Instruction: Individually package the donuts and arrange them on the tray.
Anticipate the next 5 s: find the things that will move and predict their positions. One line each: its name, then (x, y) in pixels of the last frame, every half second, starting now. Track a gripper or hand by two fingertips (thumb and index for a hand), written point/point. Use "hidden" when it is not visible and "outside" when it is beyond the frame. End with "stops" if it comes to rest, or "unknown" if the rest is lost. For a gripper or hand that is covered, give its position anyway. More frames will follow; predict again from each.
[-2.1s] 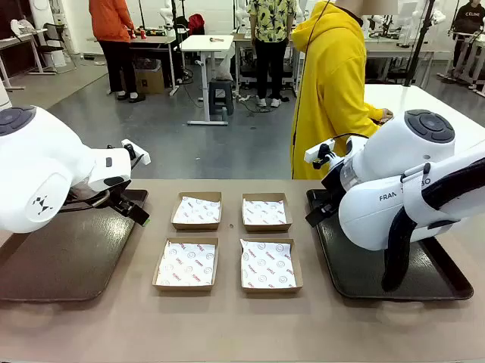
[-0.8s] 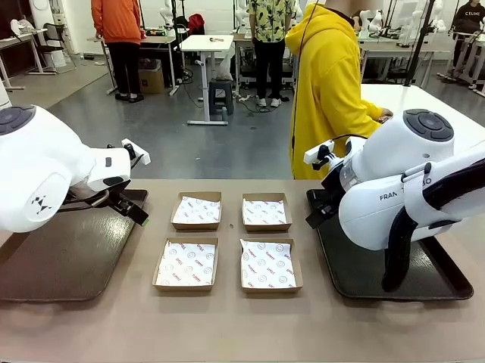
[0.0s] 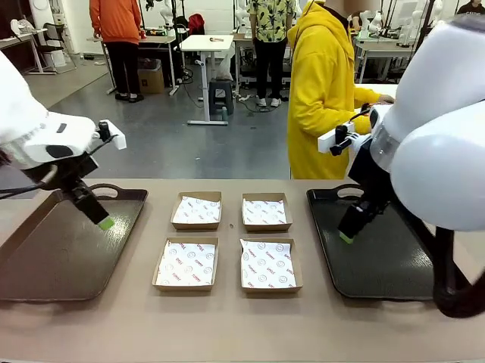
small black serving tray: hidden (355, 127) (308, 129) (259, 127) (247, 138) (247, 146) (234, 152) (228, 157) (231, 154) (238, 148) (242, 146)
chocolate sprinkled donut: hidden (347, 128) (292, 129) (240, 127) (225, 136) (223, 144) (208, 152) (201, 158) (205, 156) (213, 149) (217, 147)
yellow frosted donut: hidden hidden (324, 128) (275, 128) (264, 139) (267, 147) (256, 154) (249, 158) (252, 155) (258, 150) (262, 147)
red glazed donut: hidden (336, 119) (283, 118) (240, 115) (231, 123) (228, 130) (213, 137) (205, 142) (208, 140) (216, 134) (220, 132)
dark donut with white sprinkles: hidden (358, 116) (313, 116) (273, 117) (266, 126) (268, 132) (255, 137) (248, 142) (251, 139) (257, 133) (260, 132)
hand on the left: outside (332, 125)/(326, 133) (267, 127)/(263, 132) (218, 122)/(212, 126) (205, 131)/(198, 131) (199, 137)/(191, 140) (181, 145)/(174, 149) (173, 152)/(166, 157) (177, 149)/(170, 154) (186, 142)/(180, 147) (191, 141)/(184, 145)
hand on the right: (393, 101)/(396, 104) (379, 110)/(385, 113) (339, 123)/(346, 124) (299, 127)/(306, 128) (293, 138)/(300, 142) (299, 145)/(306, 148) (287, 150)/(295, 153) (281, 153)/(289, 156) (284, 150)/(292, 153) (289, 144)/(296, 148) (292, 144)/(299, 147)
robot's left gripper: (108, 227)/(90, 204) (108, 228)/(89, 205) (104, 187)/(93, 189) (55, 129)/(72, 164) (37, 157)/(48, 192) (29, 171)/(34, 206) (29, 171)/(34, 206) (29, 171)/(34, 206) (29, 171)/(34, 206) (29, 171)/(34, 206) (34, 170)/(37, 204)
robot's right gripper: (376, 213)/(347, 238) (378, 213)/(350, 238) (376, 183)/(347, 179) (398, 155)/(388, 122) (424, 188)/(423, 159) (465, 201)/(479, 170) (468, 206)/(482, 175) stops

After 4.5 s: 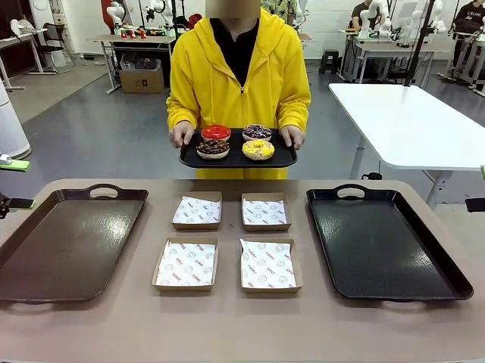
small black serving tray: (238, 148) (242, 146) (246, 144) stops
chocolate sprinkled donut: (213, 149) (217, 147) (221, 144) stops
yellow frosted donut: (258, 150) (262, 147) (265, 145) stops
red glazed donut: (216, 134) (220, 132) (224, 130) stops
dark donut with white sprinkles: (257, 133) (260, 132) (263, 130) stops
hand on the left: (186, 142)/(180, 147) (191, 141)/(184, 145) (196, 140)/(188, 143) (200, 139)/(192, 142) stops
hand on the right: (289, 144)/(296, 148) (292, 144)/(299, 147) (295, 143)/(302, 147) stops
robot's left gripper: (29, 171)/(34, 206) (34, 170)/(37, 204) (99, 163)/(79, 189) (147, 219)/(112, 226) (166, 243)/(131, 244) (178, 247)/(143, 247) (176, 247)/(140, 248) (174, 249)/(139, 250) (173, 260)/(135, 259) (177, 262)/(149, 263) (172, 260)/(156, 260)

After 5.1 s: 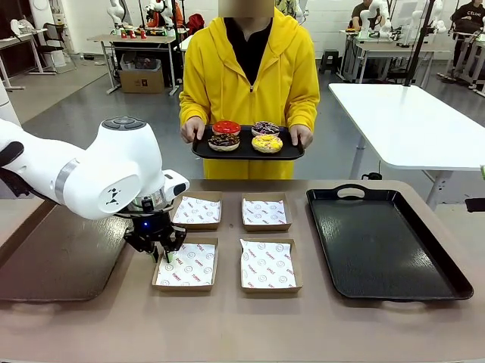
paper-lined cardboard box: (186, 265) (186, 243) (186, 222) (187, 205) (189, 193) (190, 180) (191, 173) (191, 174) (191, 176) (188, 176) (155, 169)
small black serving tray: (248, 143) (248, 142) (248, 141) (248, 140) (249, 140) (250, 139) (252, 140) (254, 141) (253, 142) (244, 142) (235, 142)
chocolate sprinkled donut: (224, 142) (224, 141) (224, 140) (224, 138) (224, 136) (225, 134) (218, 141) (202, 162) (197, 174) (195, 173) (163, 167)
yellow frosted donut: (267, 144) (267, 143) (267, 141) (267, 141) (268, 140) (269, 140) (271, 140) (273, 141) (272, 141) (263, 142) (256, 142)
red glazed donut: (226, 129) (226, 127) (226, 126) (226, 126) (227, 126) (228, 126) (229, 127) (230, 129) (229, 130) (222, 129) (214, 129)
dark donut with white sprinkles: (265, 129) (265, 128) (265, 127) (265, 126) (266, 126) (266, 126) (267, 126) (268, 127) (268, 128) (261, 129) (254, 130)
hand on the left: (199, 138)/(191, 141) (200, 137)/(191, 140) (200, 136)/(192, 139) (205, 135)/(197, 138) (218, 133)/(210, 137) (231, 131)/(223, 135) (232, 139)/(222, 142) (219, 159)/(206, 161) (213, 154)/(203, 157) (195, 137)/(187, 141) (183, 137)/(178, 142)
hand on the right: (295, 144)/(304, 147) (295, 143)/(304, 145) (296, 141)/(303, 143) (297, 140)/(303, 141) (297, 139)/(304, 141) (298, 139)/(305, 141) (299, 138)/(306, 140) (301, 138)/(308, 140) (300, 139)/(307, 140) (293, 141)/(300, 143) (285, 142)/(292, 144)
robot's left gripper: (170, 260)/(158, 260) (165, 259)/(164, 259) (167, 242)/(166, 242) (157, 182)/(157, 182) (168, 168)/(168, 168) (168, 168)/(168, 168) (169, 168)/(168, 168) (169, 168)/(168, 168) (169, 168)/(168, 168) (169, 168)/(168, 168) (137, 157)/(136, 157)
robot's right gripper: (468, 206)/(482, 175) (468, 206)/(482, 175) (468, 206)/(482, 175) (468, 206)/(482, 175) (468, 206)/(482, 175) (468, 206)/(482, 175) (468, 206)/(482, 175) (468, 206)/(482, 175) (468, 206)/(482, 175) (467, 206)/(480, 175) (410, 186)/(402, 159)

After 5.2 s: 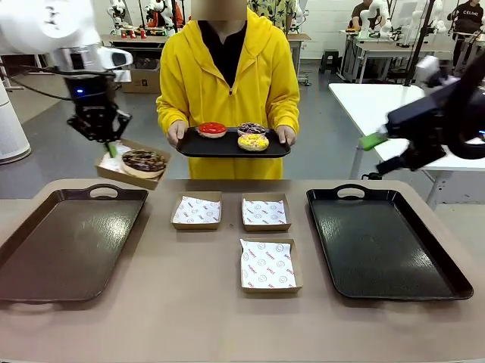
paper-lined cardboard box: (133, 164) (99, 199) (92, 208) (88, 213) (78, 223) (63, 239) (62, 246) (65, 248) (67, 250) (70, 251) (70, 257)
small black serving tray: (233, 143) (228, 144) (238, 141) (244, 140) stops
chocolate sprinkled donut: (143, 163) (111, 198) (105, 207) (102, 213) (92, 222) (77, 237) (75, 245) (78, 248) (80, 249) (82, 250) (82, 256)
yellow frosted donut: (253, 142) (249, 144) (258, 141) (264, 140) stops
red glazed donut: (211, 130) (208, 131) (216, 128) (222, 126) (225, 125) stops
dark donut with white sprinkles: (252, 131) (248, 132) (256, 129) (262, 127) stops
hand on the left: (180, 138)/(175, 144) (175, 138)/(171, 144) (185, 136)/(180, 142) (191, 134)/(187, 140) stops
hand on the right: (283, 141)/(289, 144) (279, 144)/(286, 146) (288, 141)/(295, 144) (294, 139)/(302, 142) stops
robot's left gripper: (113, 156)/(113, 156) (76, 189)/(76, 189) (66, 203)/(66, 203) (66, 203)/(66, 203) (57, 210)/(57, 210) (41, 229)/(40, 229) (40, 235)/(40, 235) (42, 237)/(42, 237) (43, 237)/(42, 237) (49, 241)/(48, 241) (49, 246)/(49, 246)
robot's right gripper: (377, 173)/(362, 148) (319, 193)/(292, 184) (311, 201)/(284, 192) (310, 202)/(283, 195) (313, 222)/(279, 222) (318, 243)/(279, 246) (315, 248)/(278, 246) (316, 254)/(279, 252) (316, 255)/(280, 253) (319, 264)/(282, 262) (316, 268)/(279, 265)

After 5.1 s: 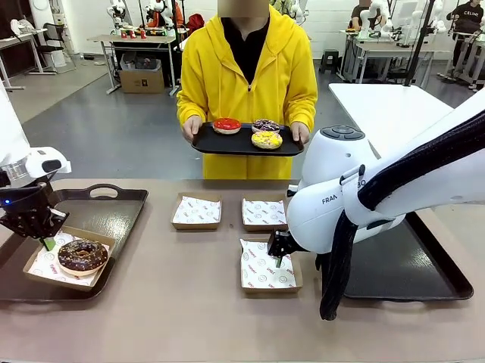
paper-lined cardboard box: (270, 265) (270, 265) (270, 265) (270, 266) (270, 264) (267, 240) (264, 189) (255, 175) (253, 173) (254, 175) (255, 176)
yellow frosted donut: (267, 140) (267, 140) (268, 140) (268, 140) (267, 140) (267, 139) (266, 138) (267, 138) (256, 124) (251, 141) (252, 172)
hand on the left: (195, 133)/(190, 140) (195, 133)/(191, 140) (196, 133)/(191, 140) (196, 133)/(191, 140) (197, 133)/(192, 141) (208, 131)/(201, 139) (234, 125)/(225, 133) (275, 129)/(269, 138) (273, 120)/(266, 128) (265, 141)/(257, 150) (253, 167)/(243, 177)
hand on the right: (296, 140)/(304, 142) (297, 139)/(305, 142) (298, 139)/(305, 142) (299, 139)/(306, 142) (299, 138)/(306, 141) (299, 138)/(305, 141) outside outside (302, 136)/(309, 140) (304, 137)/(311, 141) (306, 139)/(313, 142)
robot's left gripper: (50, 248)/(50, 248) (52, 253)/(52, 253) (57, 251)/(44, 251) (66, 252)/(36, 251) (70, 249)/(30, 249) (66, 230)/(31, 238) (9, 207)/outside outside outside stops
robot's right gripper: (315, 268)/(279, 265) (312, 269)/(279, 267) (302, 273)/(288, 271) (295, 272)/(294, 272) (295, 271)/(294, 271) (295, 246)/(295, 246) (292, 188)/(291, 188) (279, 178)/(278, 178) (273, 176)/(273, 176) (280, 178)/(279, 178) (279, 178)/(278, 178)

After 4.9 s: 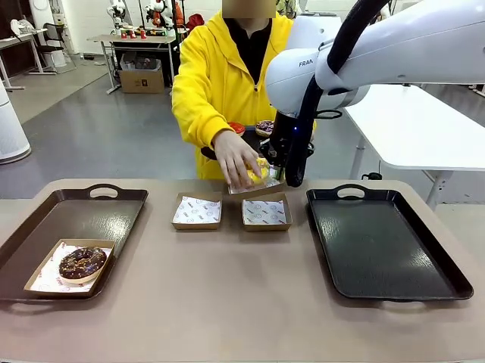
paper-lined cardboard box: (255, 176) (255, 177) (255, 178) (255, 178) (277, 185) (312, 198) (347, 211) (358, 225) (370, 239) stops
small black serving tray: (256, 143) (245, 144) (237, 145) (230, 145) (232, 144) (239, 142) (247, 141) stops
yellow frosted donut: (252, 171) (251, 177) (251, 178) (251, 178) (272, 186) (307, 199) (342, 213) (352, 227) (362, 241) stops
red glazed donut: (231, 130) (224, 131) (216, 132) (209, 132) (210, 131) (218, 130) (225, 128) stops
dark donut with white sprinkles: (268, 129) (262, 130) (255, 131) (249, 131) (250, 131) (257, 130) (264, 129) (266, 129) stops
hand on the left: (261, 174)/(250, 184) (222, 141)/(215, 148) (200, 136)/(194, 143) (182, 139)/(177, 145) (180, 139)/(175, 145) (187, 137)/(182, 143) (195, 135)/(189, 141) (197, 134)/(192, 140) stops
hand on the right: (306, 139)/(313, 142) outside outside (277, 141)/(285, 144) (282, 141)/(289, 144) (290, 139)/(297, 142) (298, 138)/(304, 141) stops
robot's left gripper: outside outside outside outside outside outside (33, 157)/(4, 181) (93, 172)/(60, 186) (129, 190)/(95, 199) stops
robot's right gripper: (279, 178)/(278, 178) (279, 178)/(278, 178) (279, 178)/(278, 178) (279, 178)/(278, 178) (279, 178)/(278, 178) (312, 179)/(311, 179) (375, 212)/(375, 212) (394, 235)/(394, 235) (396, 241)/(395, 241) stops

